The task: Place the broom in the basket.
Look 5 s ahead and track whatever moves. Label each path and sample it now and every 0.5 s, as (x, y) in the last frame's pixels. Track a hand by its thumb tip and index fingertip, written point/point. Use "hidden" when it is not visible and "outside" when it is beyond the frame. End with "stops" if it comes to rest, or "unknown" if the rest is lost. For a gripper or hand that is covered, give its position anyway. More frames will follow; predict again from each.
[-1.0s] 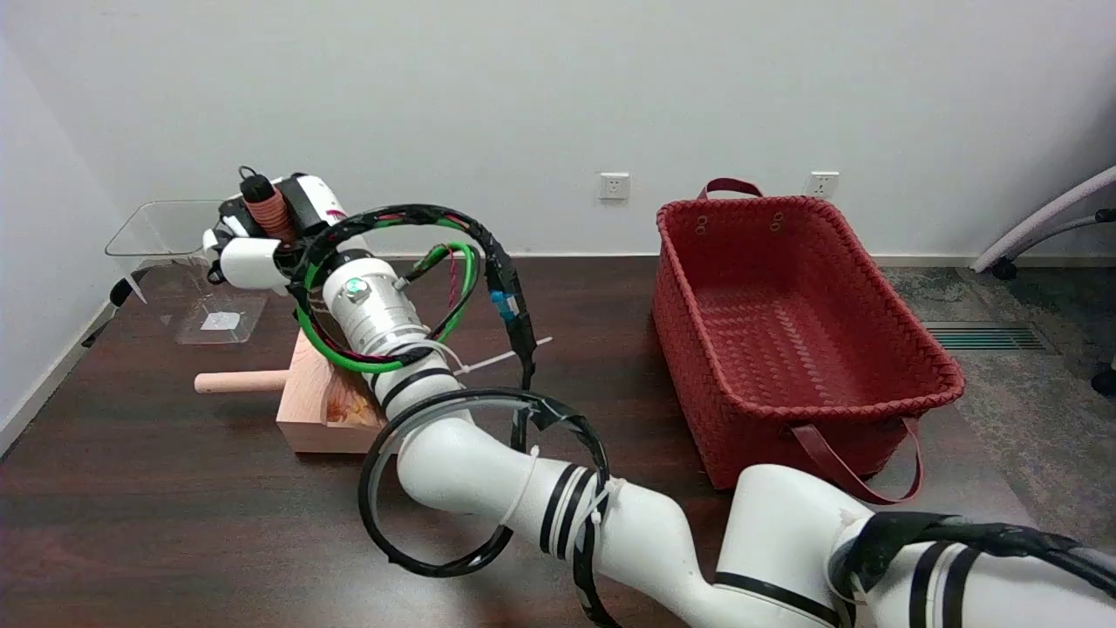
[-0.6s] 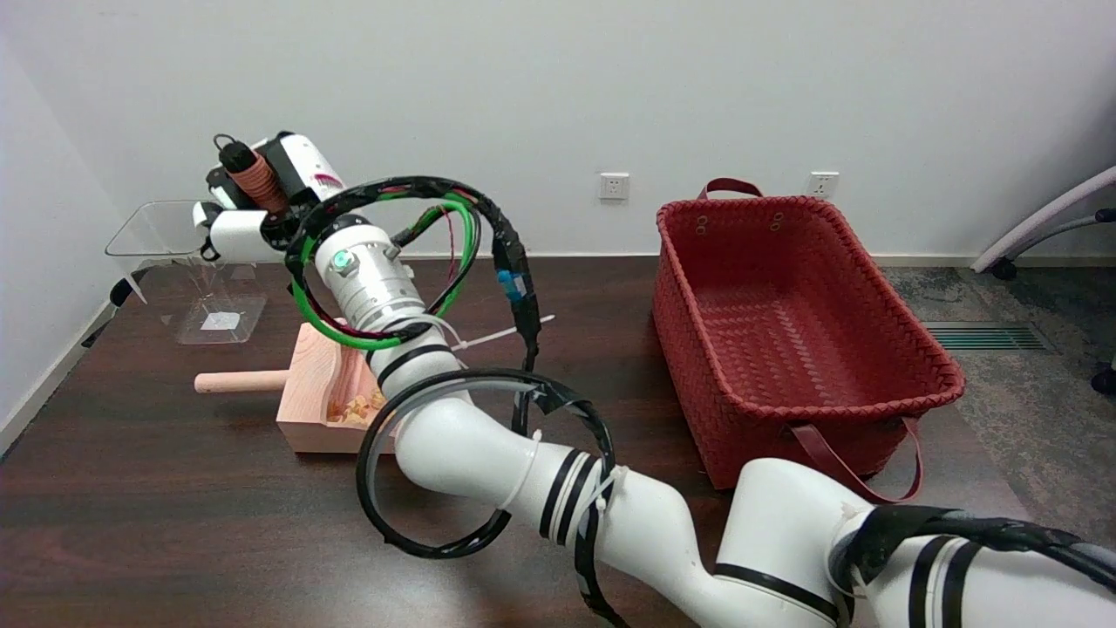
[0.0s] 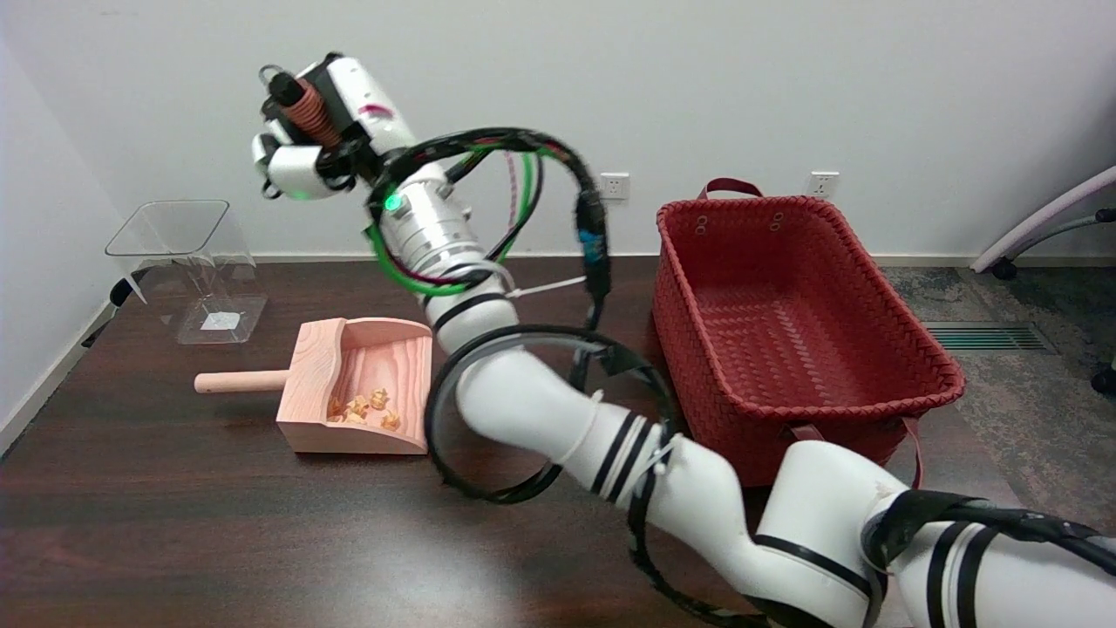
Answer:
small brown hand broom: (349, 204) (462, 152) (589, 119) (691, 136) (730, 186) (746, 237) (752, 286) (737, 317) (710, 319) stops
red woven basket: (797, 335) (797, 335) (797, 335) (797, 335) (797, 335) (797, 335) (797, 335) (794, 335) (777, 325) stops
white robot hand: (260, 141)/(272, 110) (373, 84)/(387, 52) (502, 56)/(520, 24) (598, 67)/(618, 38) (642, 115)/(664, 89) (658, 164)/(682, 140) (666, 213)/(691, 192) (663, 243)/(683, 225) (640, 254)/(664, 219) (651, 236)/(683, 185) (684, 207)/(745, 137)

